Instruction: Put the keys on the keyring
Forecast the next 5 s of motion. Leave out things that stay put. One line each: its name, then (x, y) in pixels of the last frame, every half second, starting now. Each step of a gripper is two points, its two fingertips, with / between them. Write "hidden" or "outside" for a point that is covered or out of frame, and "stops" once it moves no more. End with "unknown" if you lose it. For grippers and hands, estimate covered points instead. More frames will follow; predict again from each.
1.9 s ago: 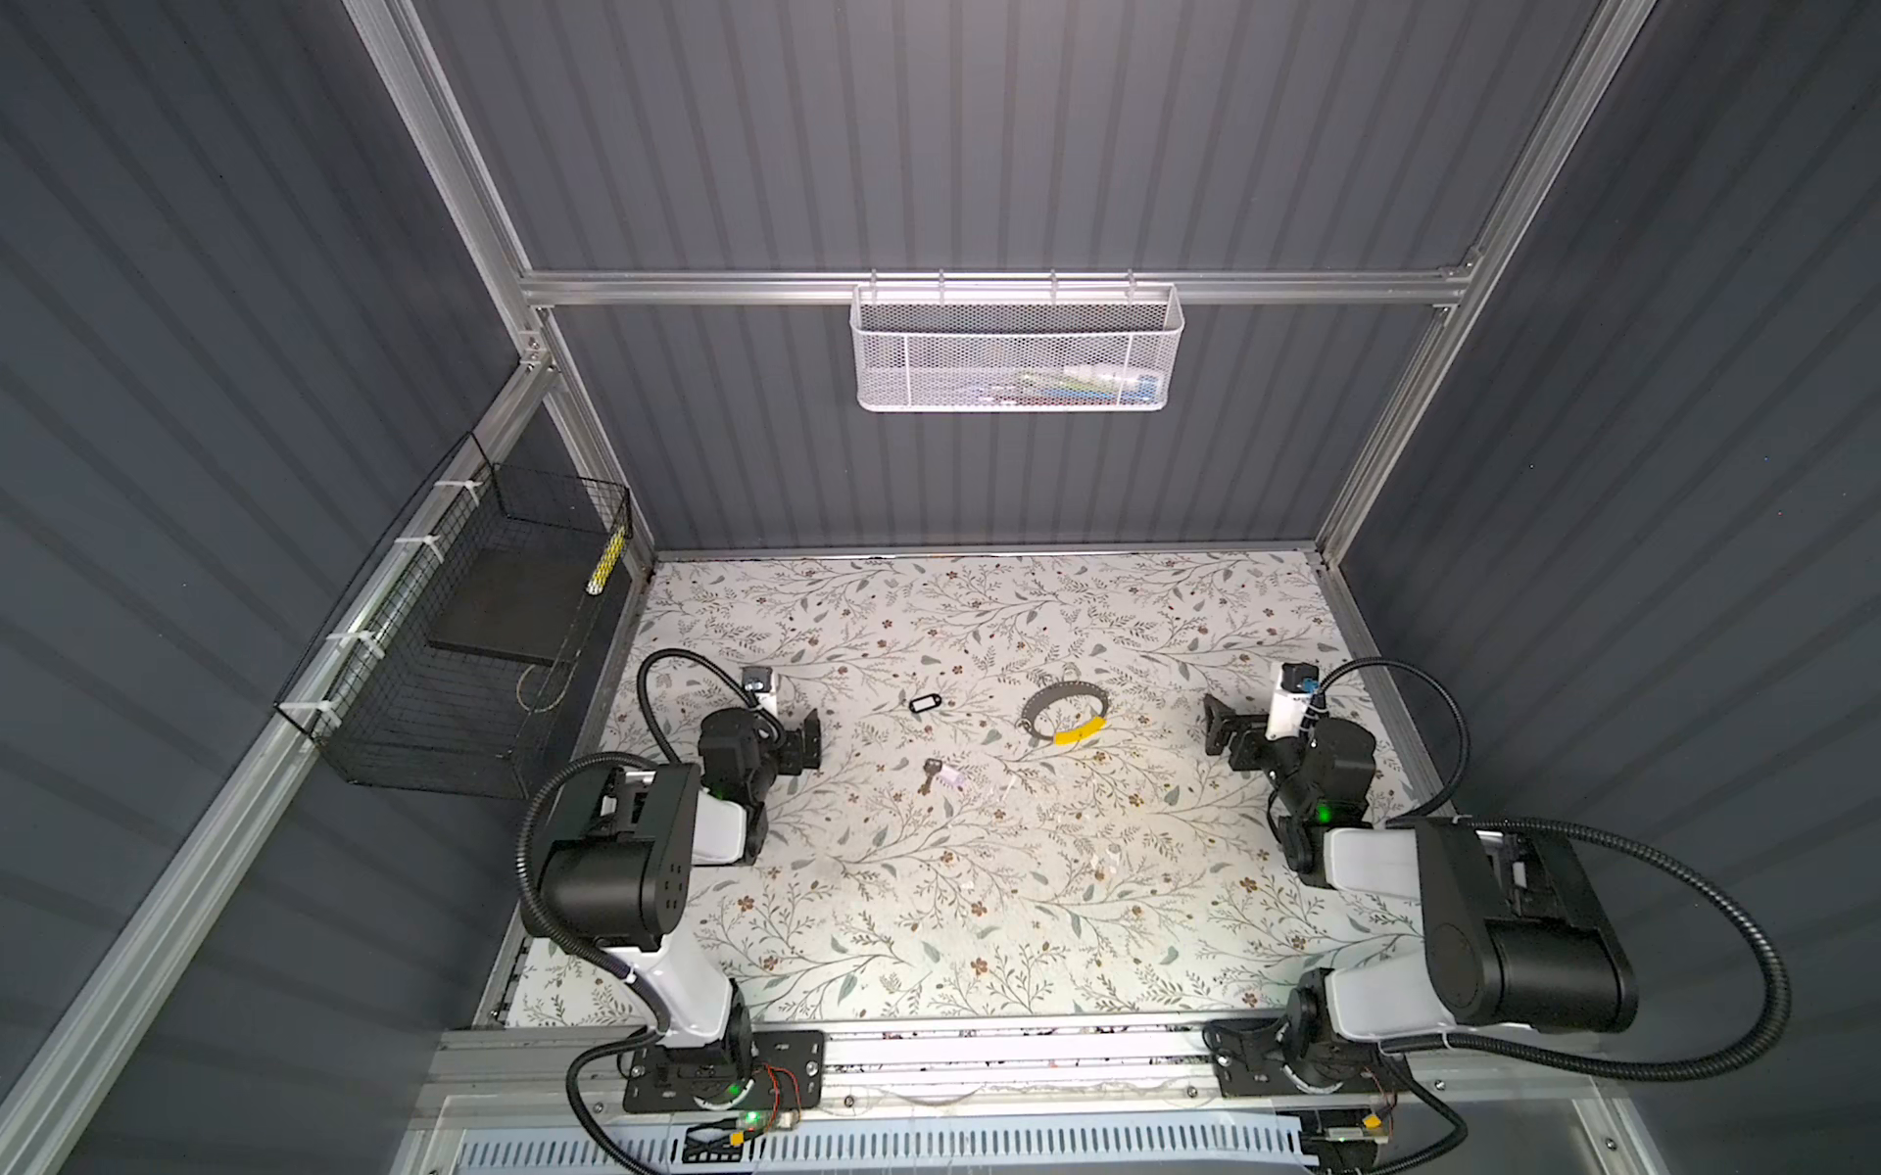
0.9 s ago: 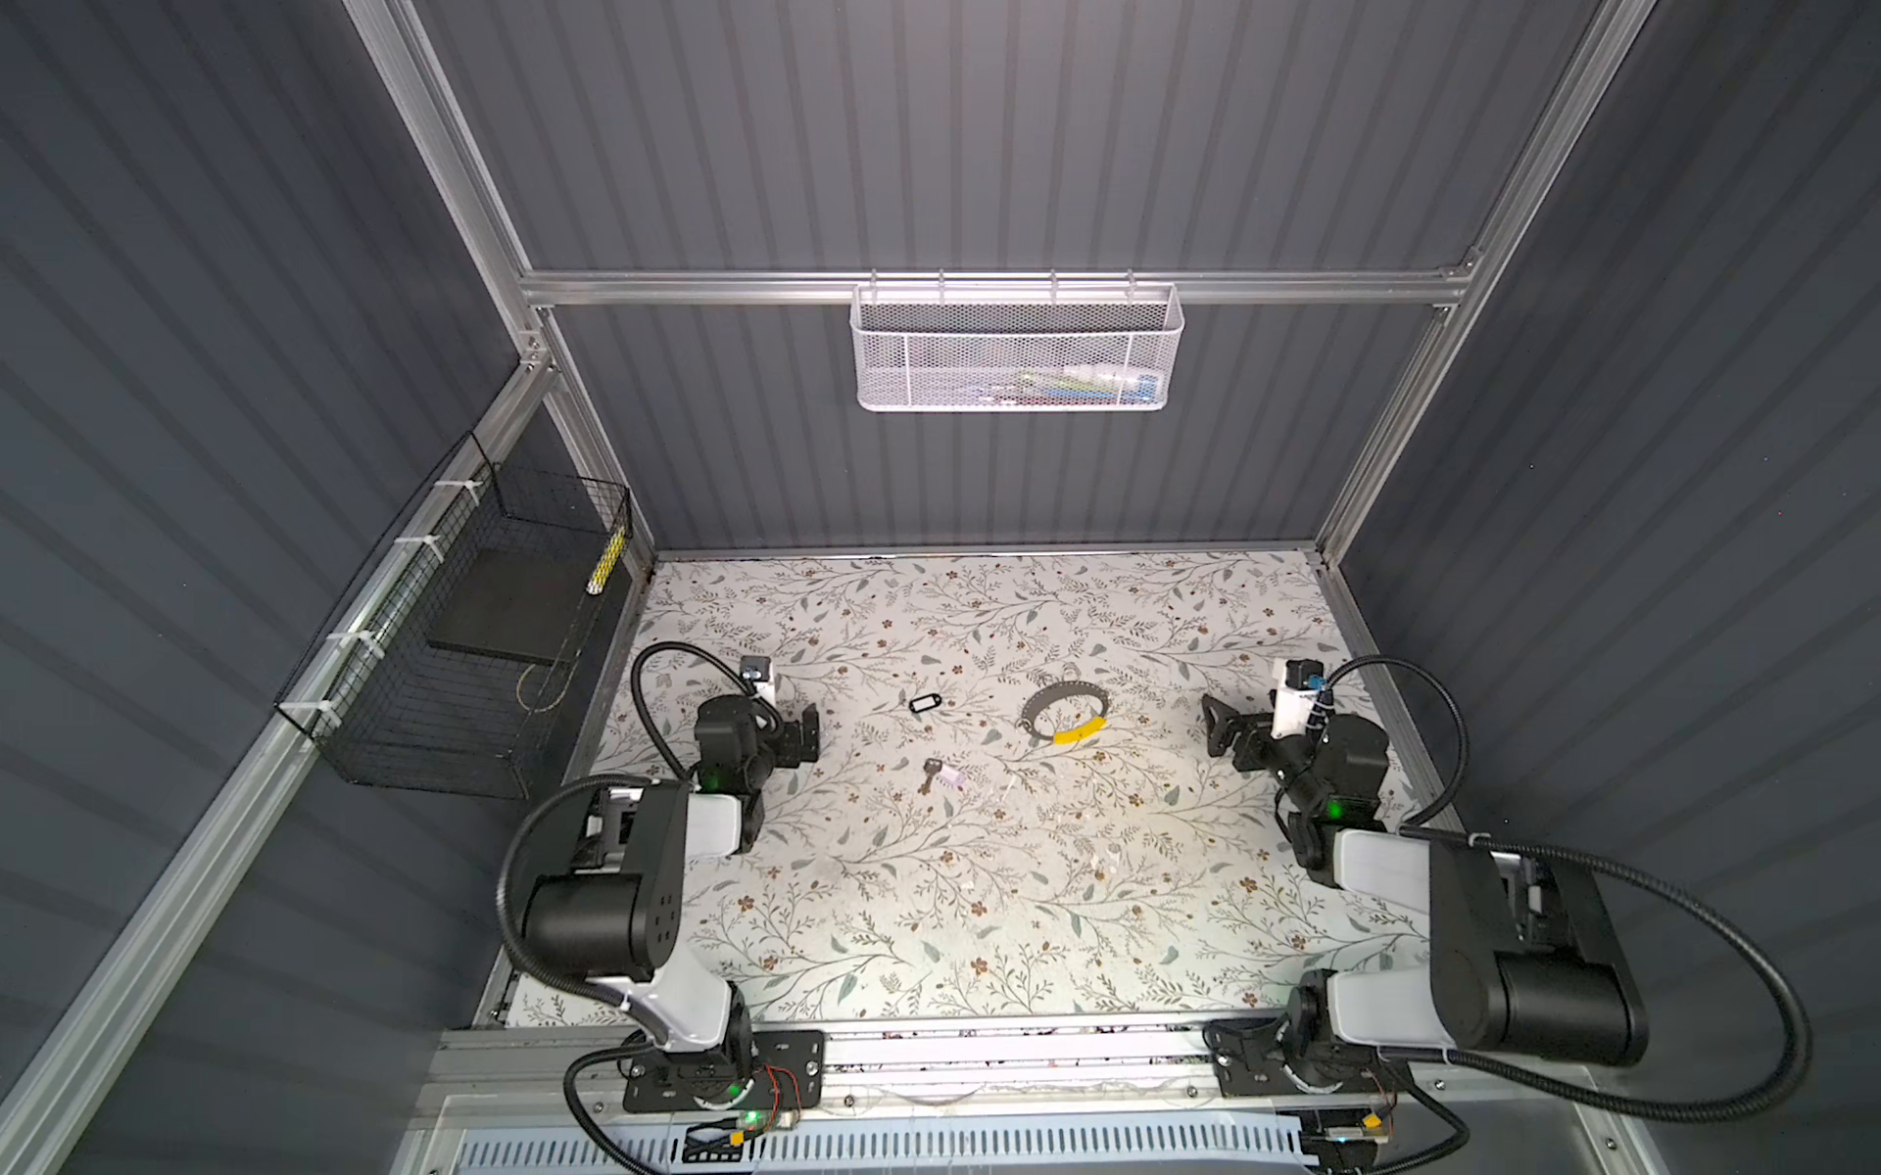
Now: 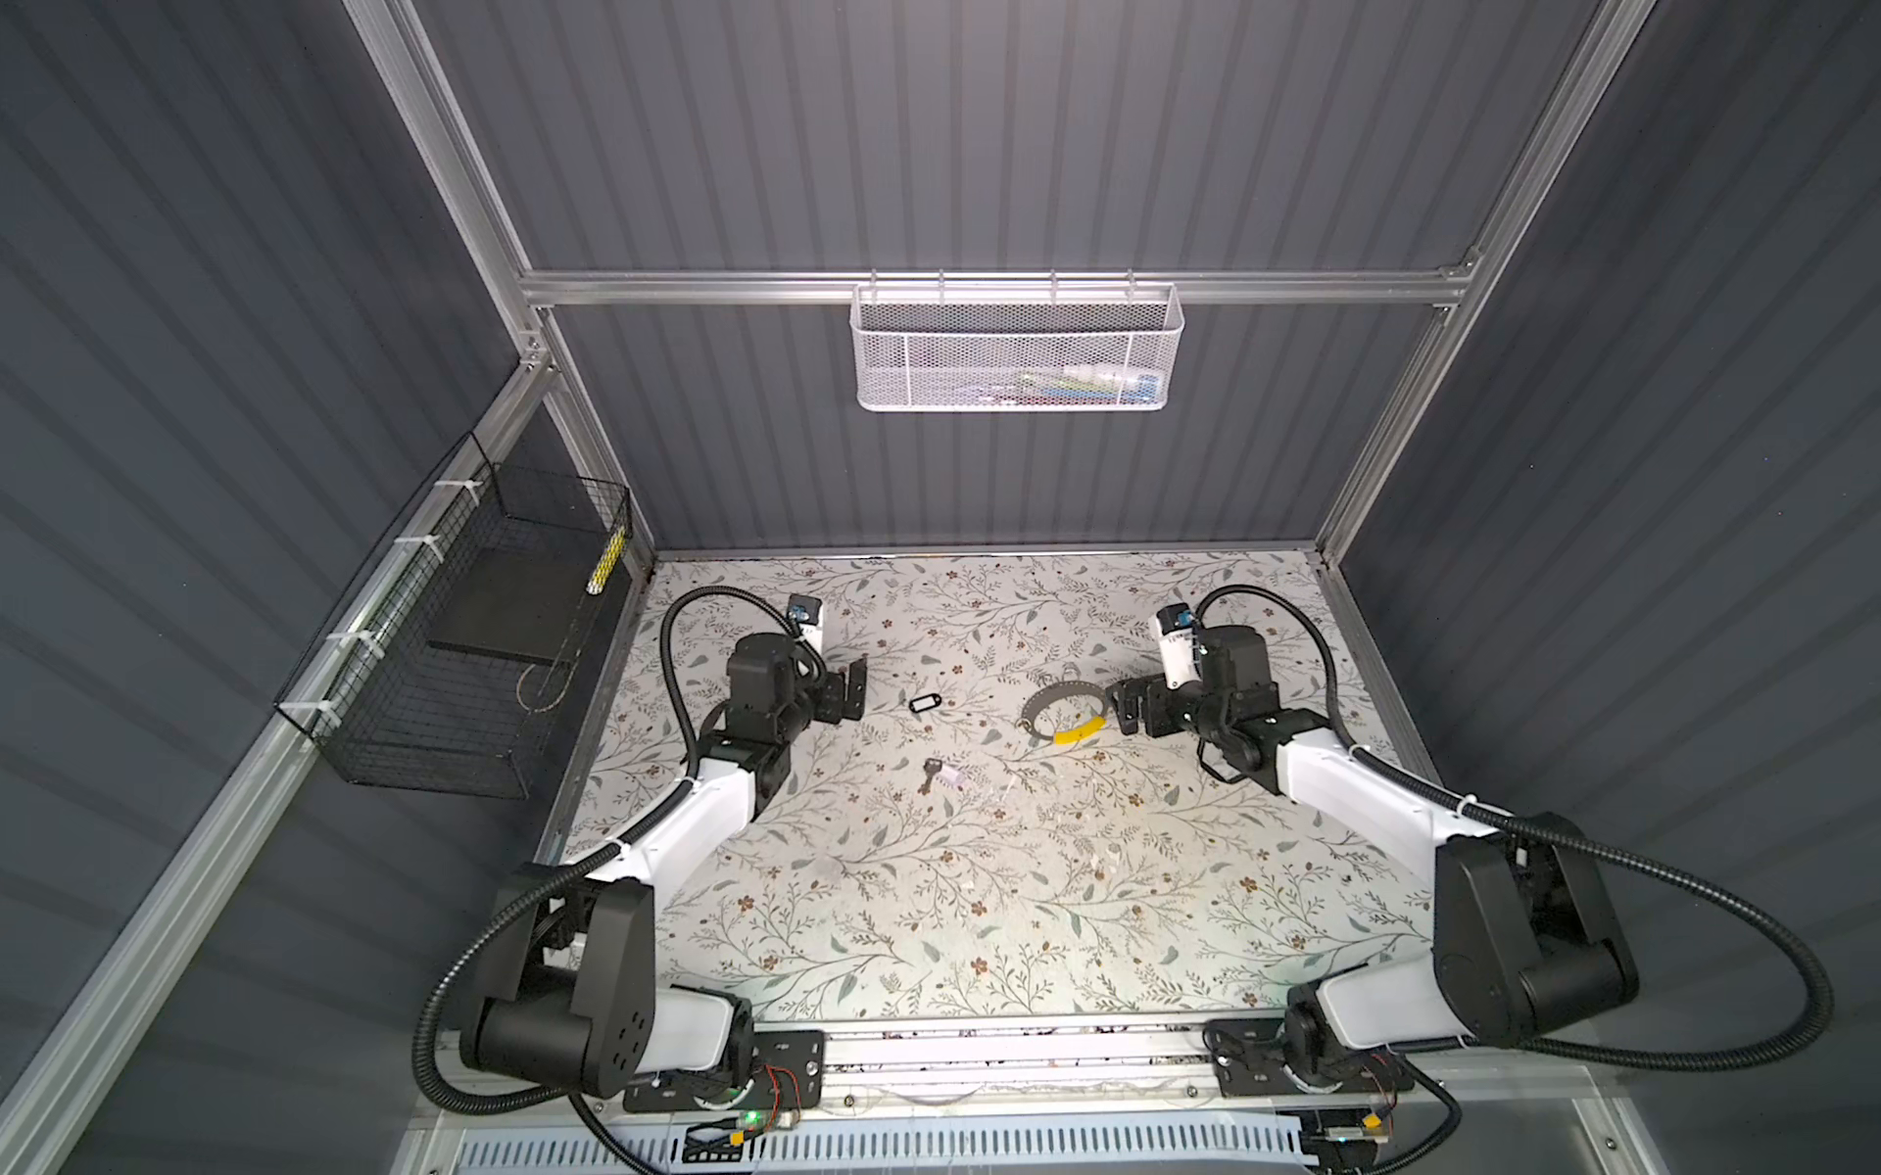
large metal keyring with yellow grip: (1064, 714) (1064, 714) (1064, 714) (1064, 714) (1064, 714) (1064, 714) (1057, 709) (1051, 704) (1048, 706) (1057, 736) (1061, 757)
robot's left gripper: (793, 650)/(862, 663) (817, 642)/(883, 658) (854, 625)/(915, 645) (869, 611)/(924, 631) (879, 613)/(929, 632) (881, 617)/(930, 637) (882, 619)/(930, 638) (881, 600)/(930, 622) (891, 611)/(935, 635) (952, 644)/(981, 681) (1021, 709)/(1027, 735)
robot's right gripper: (1109, 692)/(1171, 680) (1100, 685)/(1135, 681) (1103, 702)/(1130, 701) (1102, 698)/(1123, 697) (1107, 706)/(1122, 704) (1104, 700)/(1116, 699) (1099, 694)/(1100, 694) (1074, 685)/(1074, 684) (1073, 685)/(1073, 685) (1062, 704)/(1062, 704) (1058, 729)/(1058, 728)

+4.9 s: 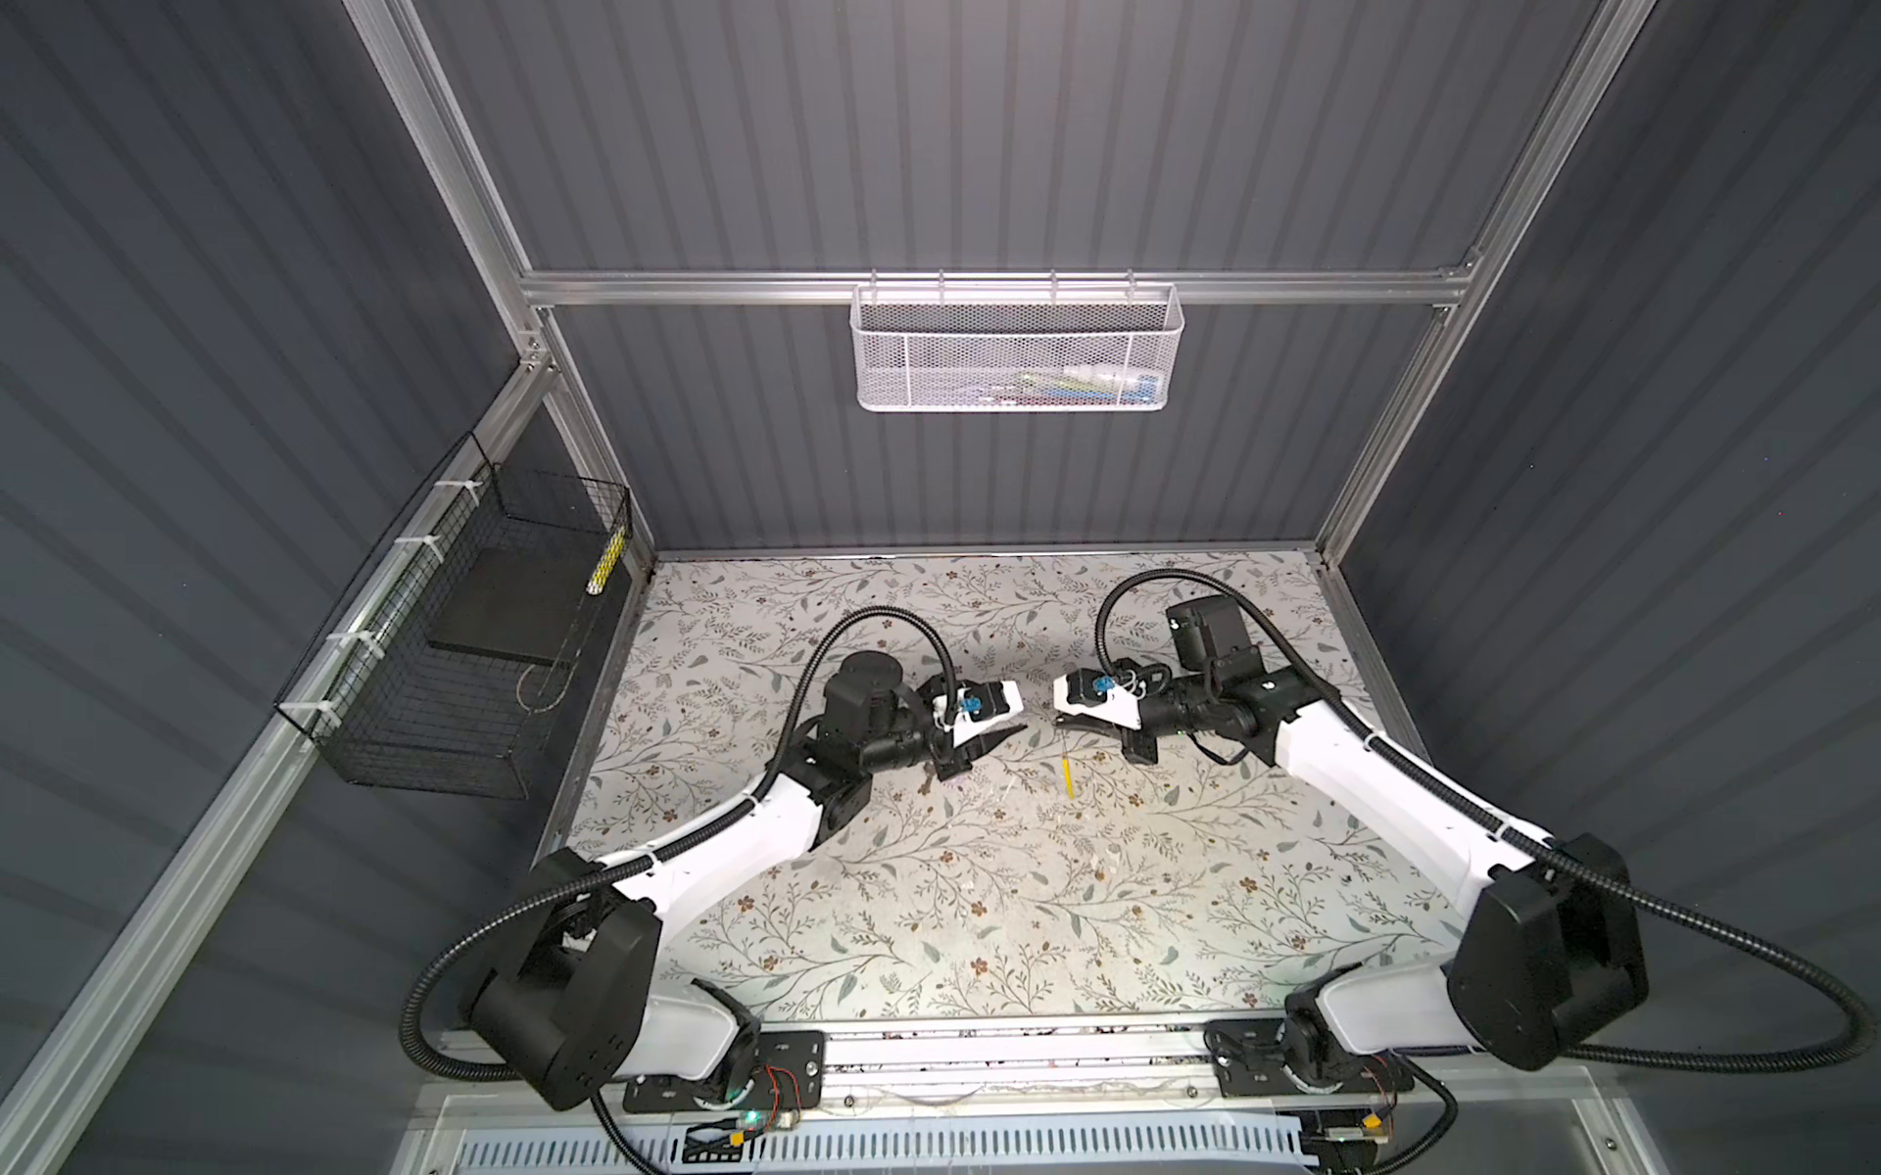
robot's left gripper: (1013, 697)/(1022, 724) (1042, 732)/(1045, 757) (1051, 730)/(1052, 742) (1051, 737)/(1051, 737) (1051, 733)/(1051, 733) (1054, 730)/(1054, 730) (1061, 733)/(1061, 733) stops
robot's right gripper: (1059, 724)/(1059, 723) (1054, 735)/(1054, 734) (1052, 735)/(1052, 735) (1058, 737)/(1058, 735) (1058, 732)/(1058, 732) (1057, 729)/(1057, 728) (1081, 742)/(1083, 710) (1091, 747)/(1094, 727) (1084, 736)/(1086, 722) stops

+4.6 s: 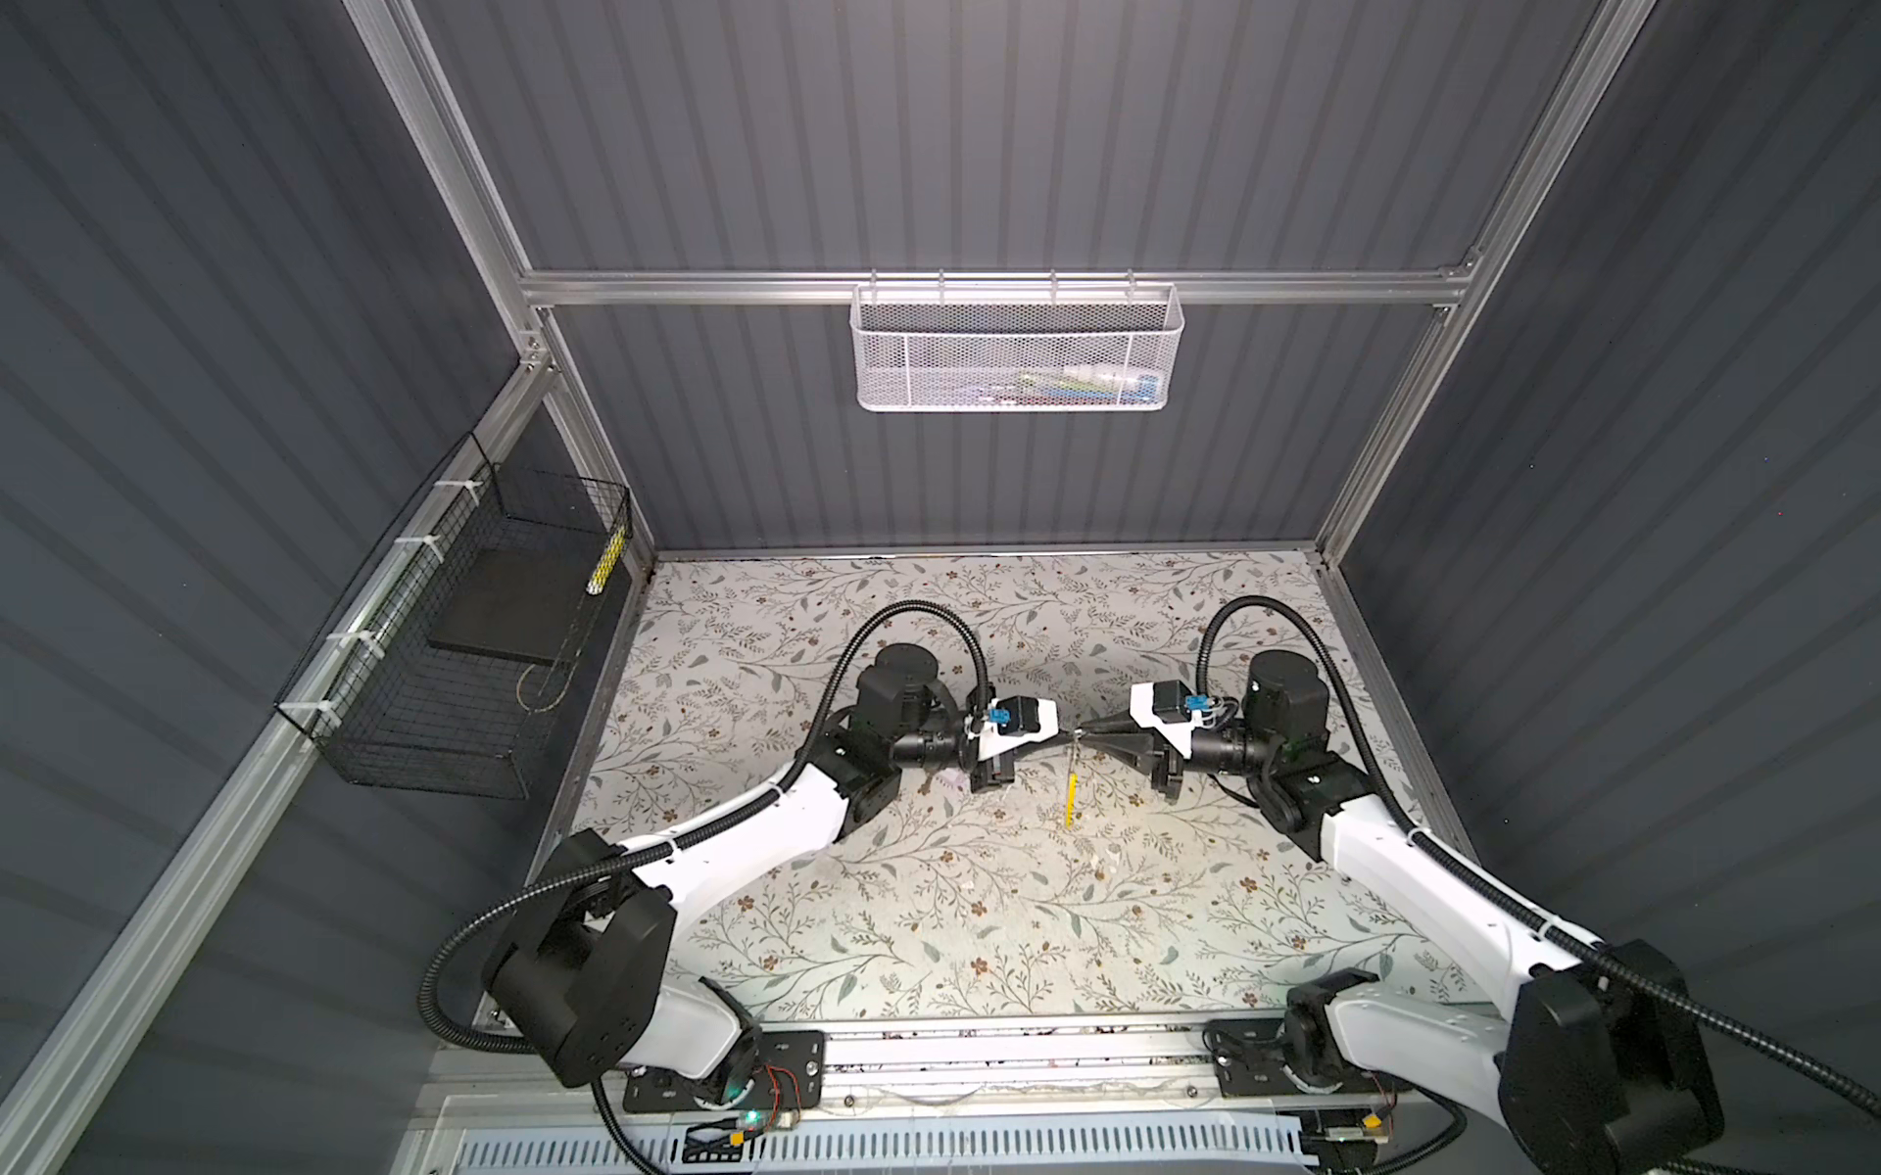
robot's left gripper: (1071, 739)/(1071, 739) (1067, 724)/(1068, 735) (1050, 705)/(1054, 733) (1065, 701)/(1069, 722) (1071, 713)/(1075, 735) (1078, 717)/(1081, 732) (1082, 721)/(1083, 724) (1085, 734)/(1085, 734) stops

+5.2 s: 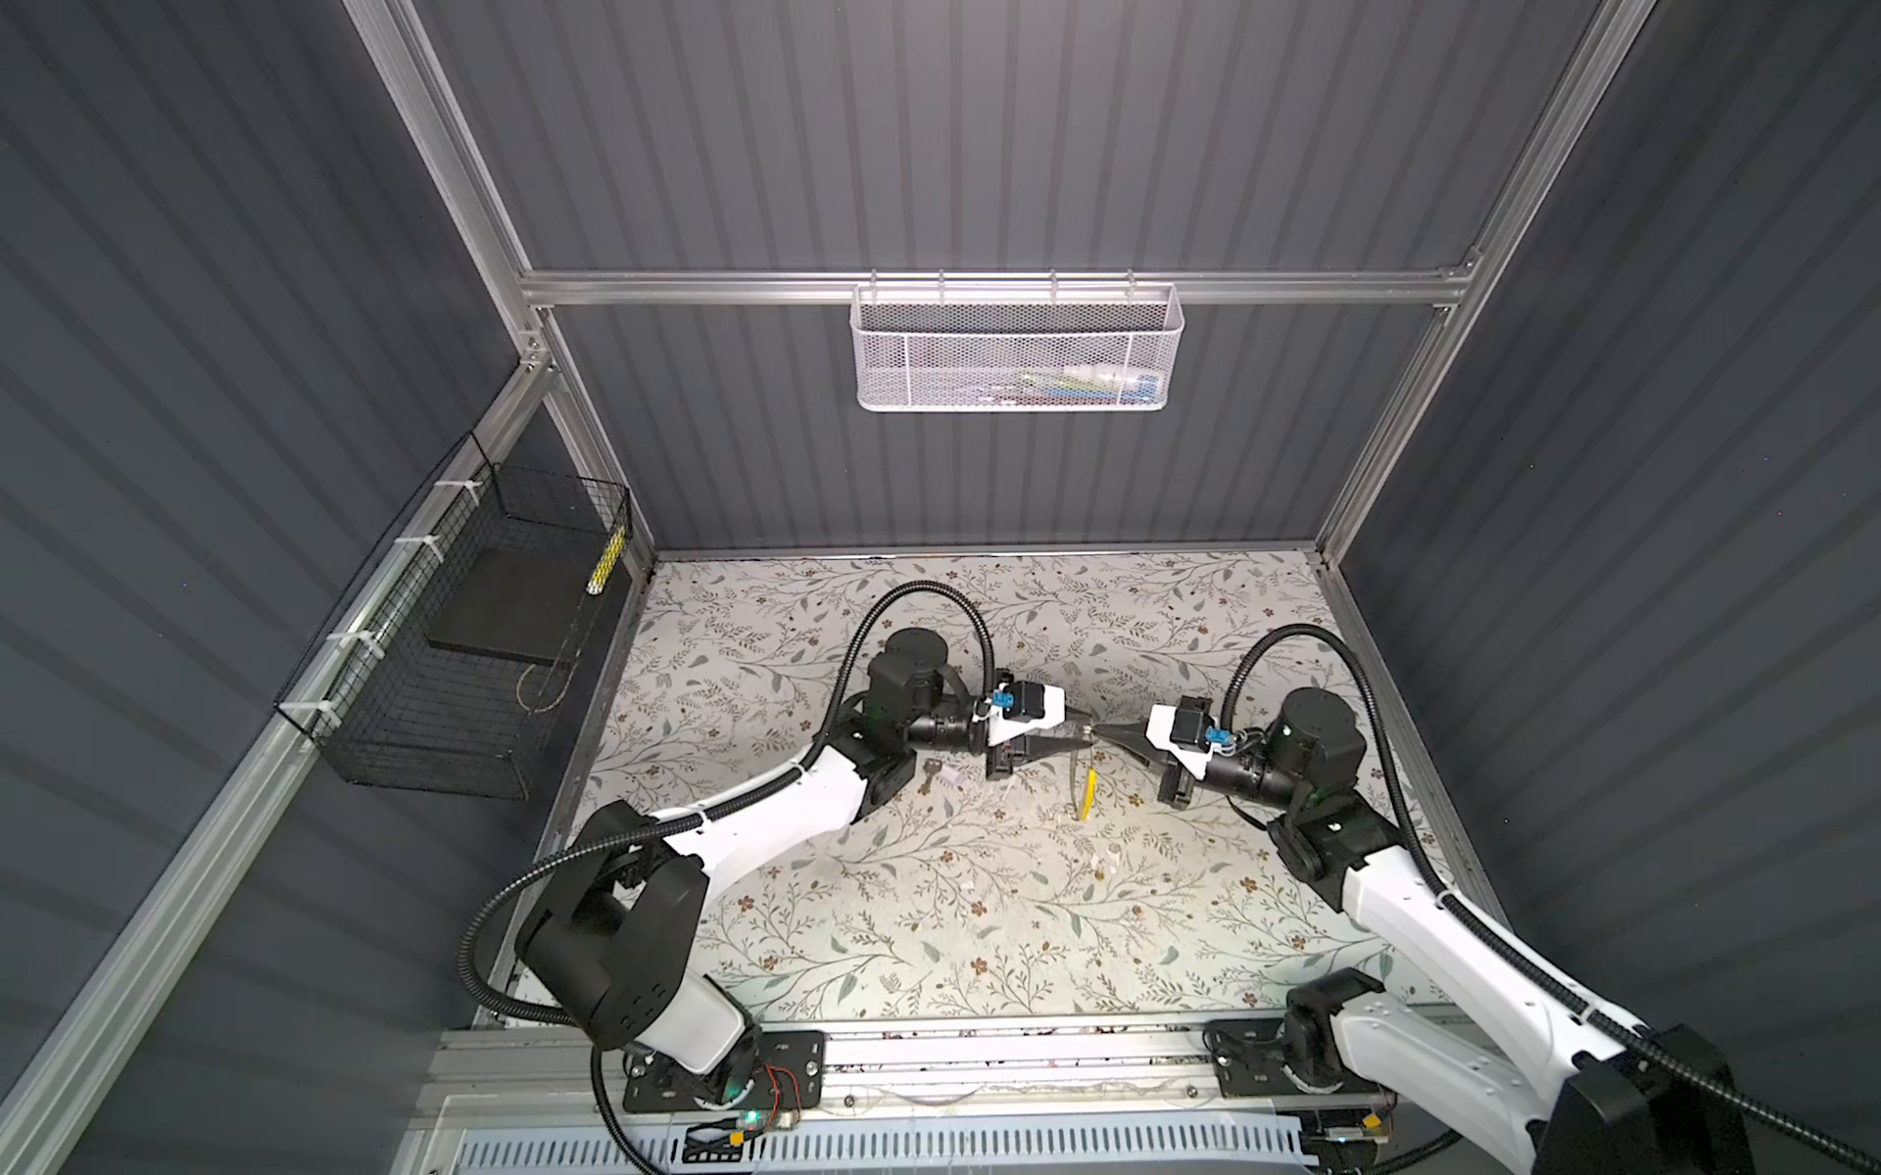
robot's left gripper: (1090, 719)/(1091, 744) (1075, 711)/(1078, 743) (1086, 706)/(1087, 731) (1088, 721)/(1088, 722) (1090, 716)/(1090, 716) (1083, 698)/(1083, 698) (1084, 707)/(1084, 707) (1084, 710)/(1084, 710) (1081, 700)/(1083, 728) stops

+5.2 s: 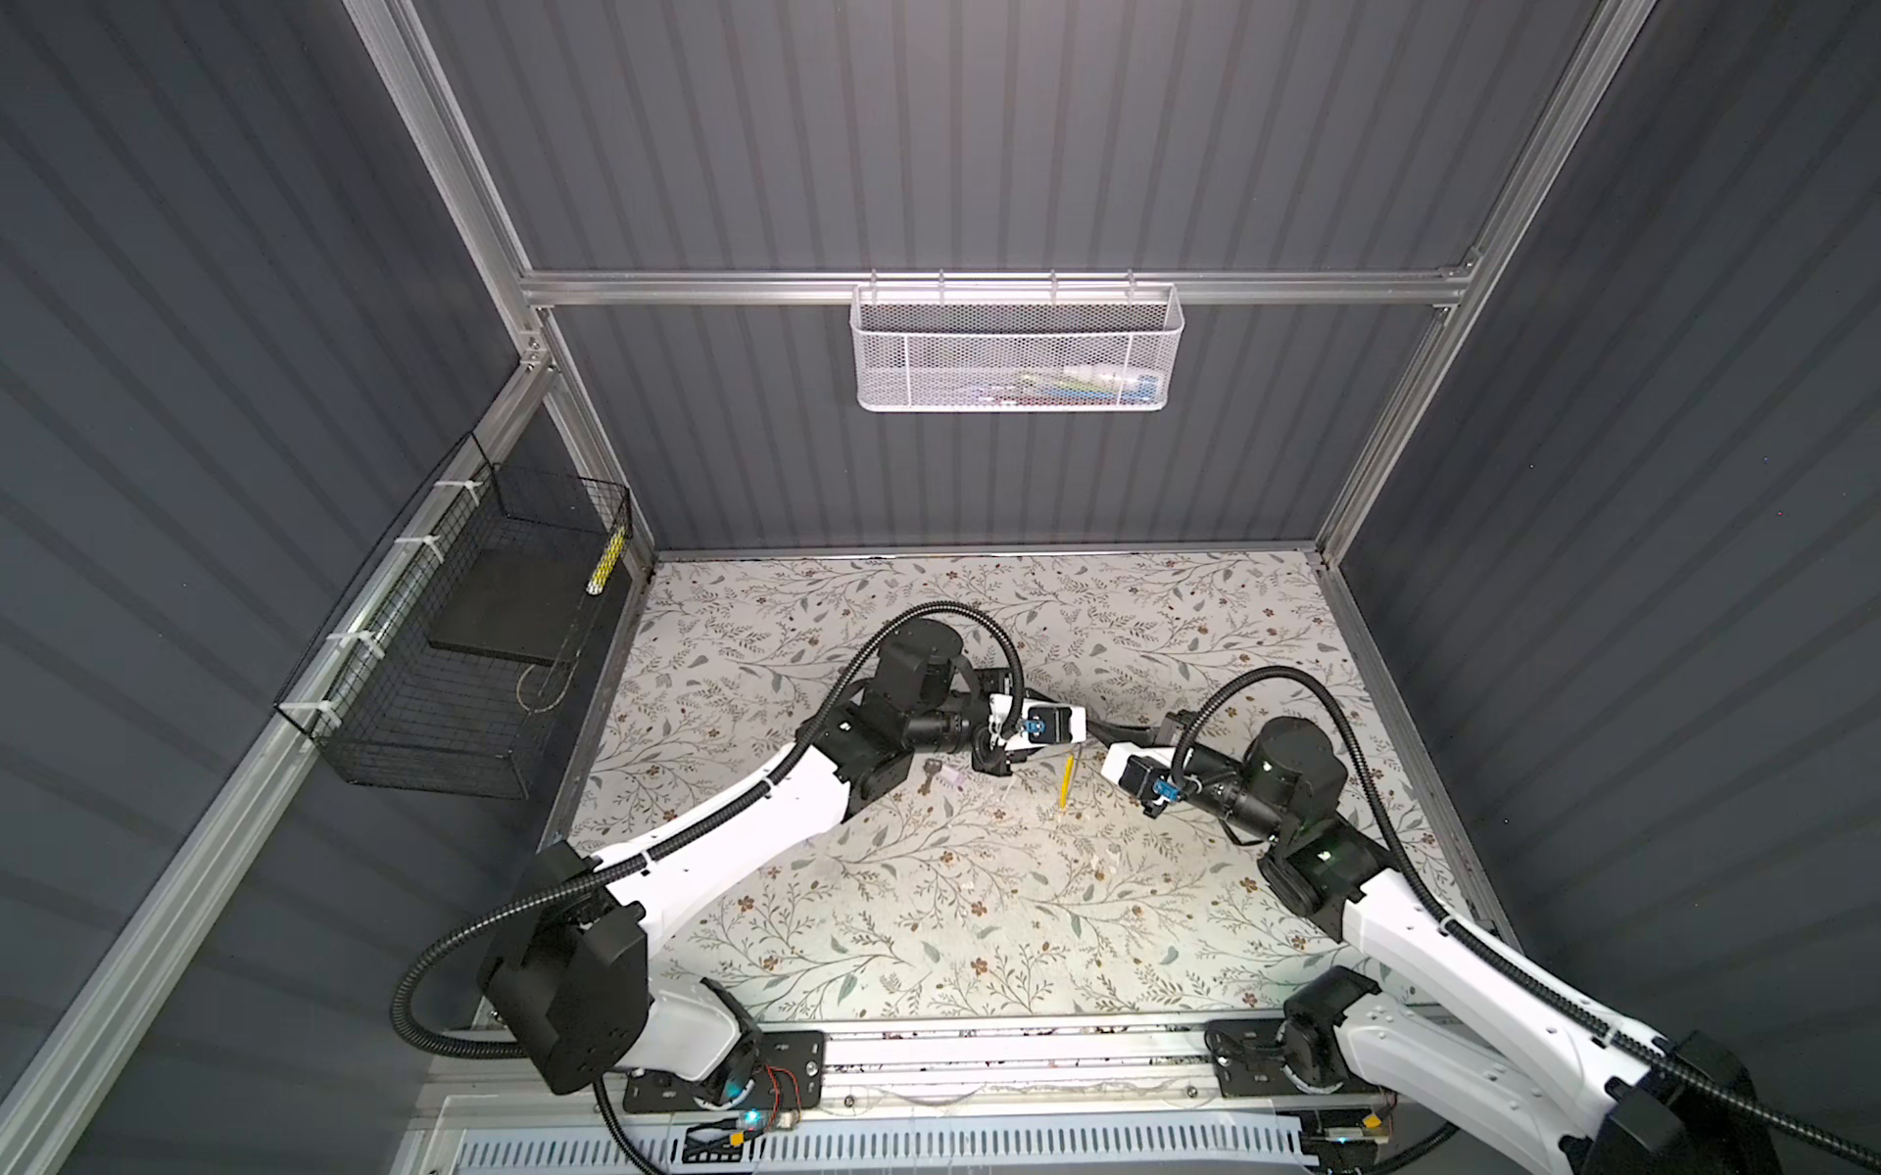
large metal keyring with yellow grip: (1070, 767) (1074, 768) (1076, 762) (1079, 758) (1082, 760) (1086, 762) (1084, 766) (1077, 771) (1087, 767) (1034, 752) (929, 693)
robot's left gripper: (1073, 710)/(1073, 728) (1077, 724)/(1077, 726) (1075, 721)/(1075, 721) (1083, 718)/(1083, 718) (1083, 726)/(1083, 726) (1080, 720)/(1080, 738) (1076, 716)/(1077, 733) (1075, 722)/(1075, 728) (1077, 725)/(1077, 725) (1011, 697)/(1011, 697) (902, 647)/(902, 647)
robot's right gripper: (1088, 722)/(1088, 722) (1087, 723)/(1087, 723) (1091, 733)/(1102, 710) (1094, 732)/(1103, 712) (1090, 726)/(1095, 714) (1088, 727)/(1088, 727) (1088, 726)/(1088, 725) (1086, 726)/(1086, 725) (1084, 727)/(1086, 722) (1086, 724)/(1099, 698) (1000, 762)/(1007, 742)

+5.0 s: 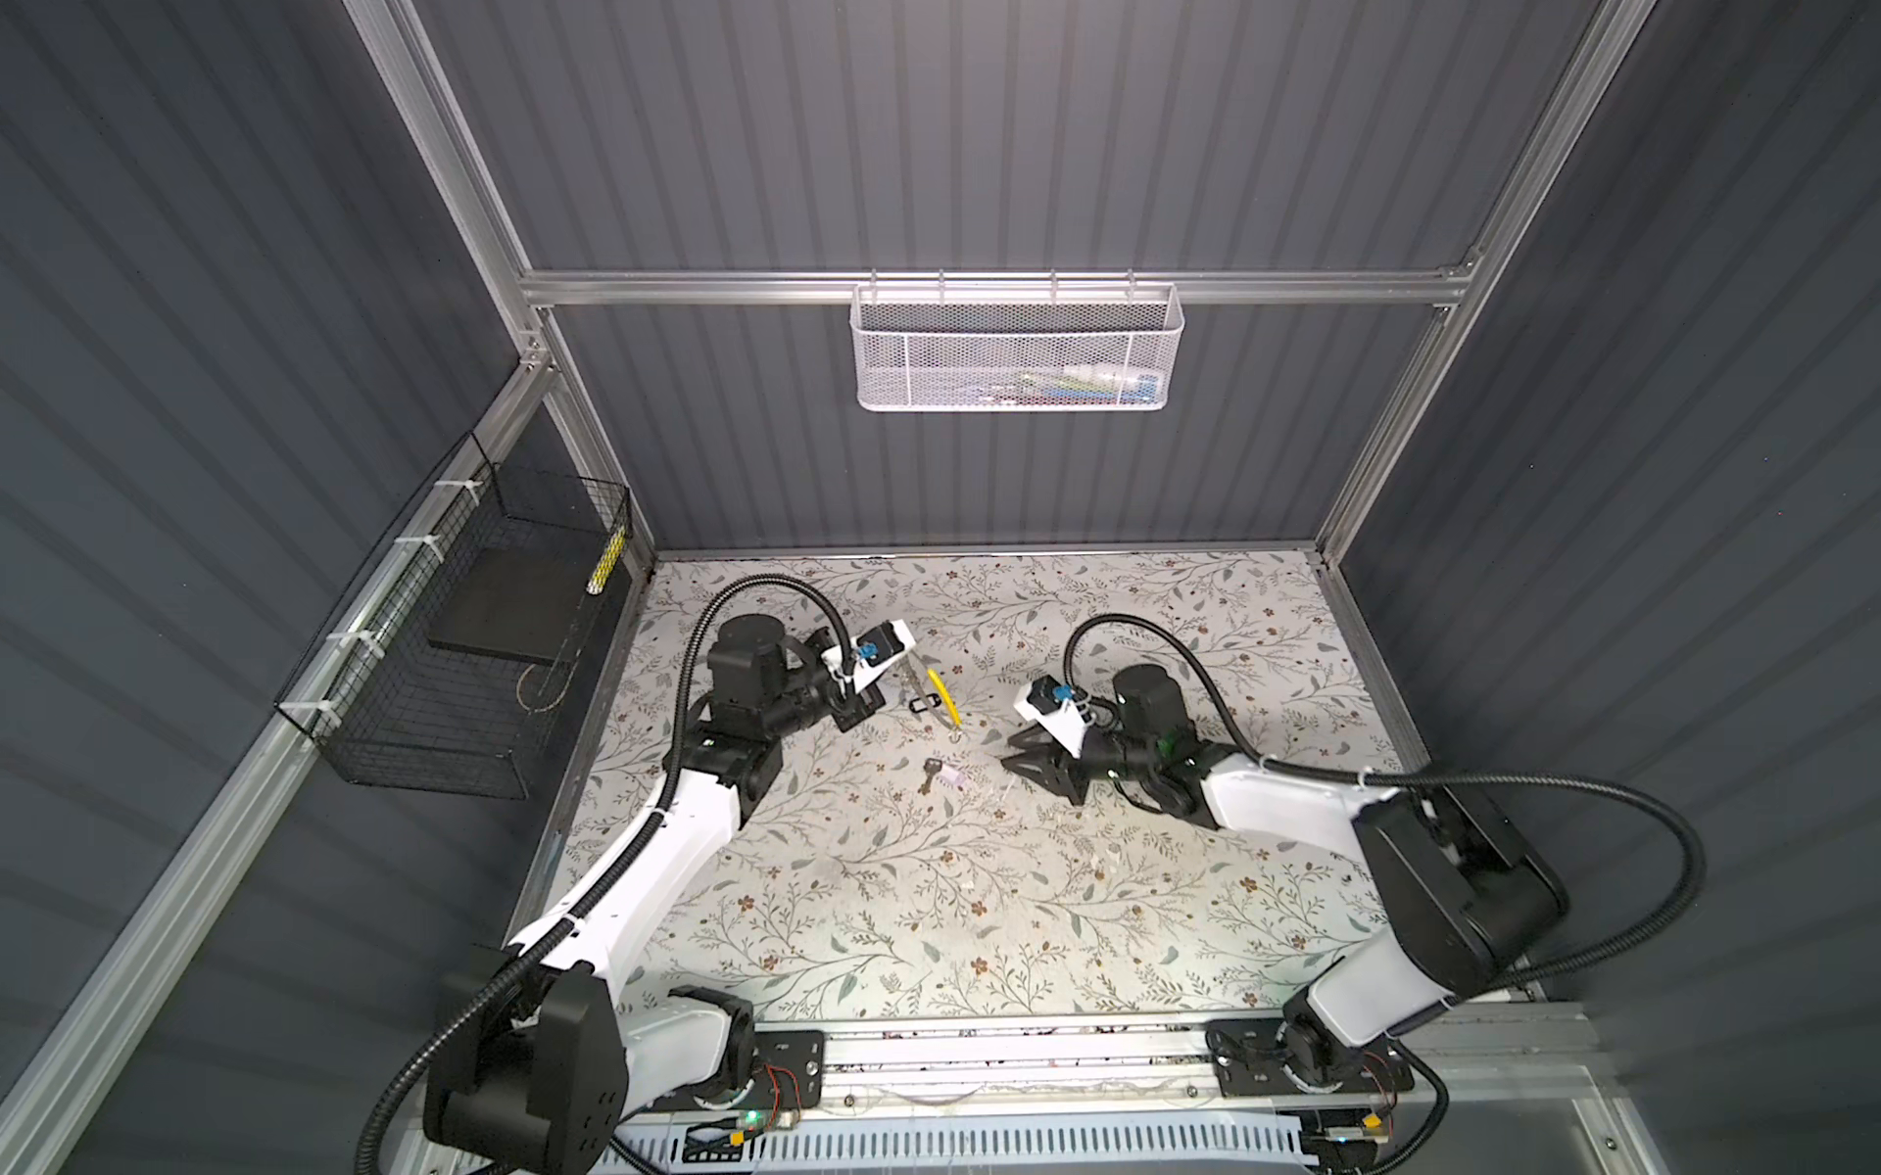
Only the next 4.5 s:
large metal keyring with yellow grip: (929, 693) (861, 660) (852, 657) (843, 653) (840, 649) (846, 650) stops
robot's left gripper: (902, 647)/(902, 647) (825, 615)/(825, 615) stops
robot's right gripper: (1000, 762)/(1007, 742) (941, 737)/(943, 714) (940, 754)/(938, 733) (932, 770)/(930, 750) (930, 770)/(929, 750) (933, 767)/(930, 747) (935, 770)/(933, 752) (932, 770)/(930, 759) (930, 768)/(930, 765) (941, 771)/(941, 770)

